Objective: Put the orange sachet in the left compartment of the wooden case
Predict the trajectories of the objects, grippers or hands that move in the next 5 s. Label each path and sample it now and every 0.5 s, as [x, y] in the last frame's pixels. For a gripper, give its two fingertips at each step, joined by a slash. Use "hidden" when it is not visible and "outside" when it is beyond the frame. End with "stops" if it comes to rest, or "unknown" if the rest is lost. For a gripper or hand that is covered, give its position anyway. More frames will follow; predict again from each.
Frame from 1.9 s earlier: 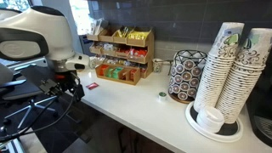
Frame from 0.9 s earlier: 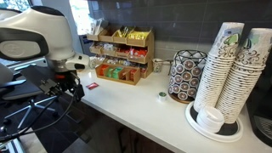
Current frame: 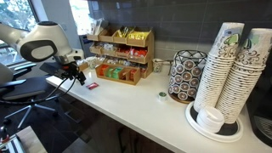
orange-red sachet: [92, 86] [92, 86] [92, 86] [92, 86] [92, 86] [92, 86] [92, 86] [93, 86] [92, 86] [94, 81] [95, 75]
gripper: [83, 85]/[72, 80] [84, 83]/[73, 79] [84, 82]/[73, 79] [89, 83]/[79, 80] [94, 83]/[84, 81] [96, 84]/[87, 82] [98, 86]/[91, 84] [97, 85]/[95, 85] [96, 85]/[96, 85] [95, 72]/[95, 72] [95, 65]/[95, 65]

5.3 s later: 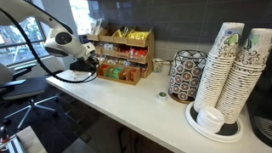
orange-red sachet: [96, 71] [98, 69] [102, 67] [105, 67] hidden hidden hidden hidden hidden hidden hidden
gripper: [95, 66]/[95, 66] [95, 63]/[95, 63] [97, 60]/[97, 60] [100, 62]/[100, 62] [100, 64]/[100, 64] [102, 64]/[102, 64] [105, 64]/[103, 64] [109, 63]/[101, 65] [110, 63]/[100, 65] [111, 64]/[101, 66] [113, 62]/[103, 65]

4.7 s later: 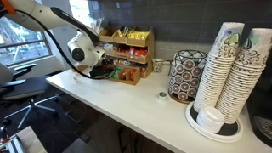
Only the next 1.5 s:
gripper: [111, 64]/[102, 66] [111, 63]/[101, 65] [104, 65]/[93, 65] [98, 68]/[86, 67]

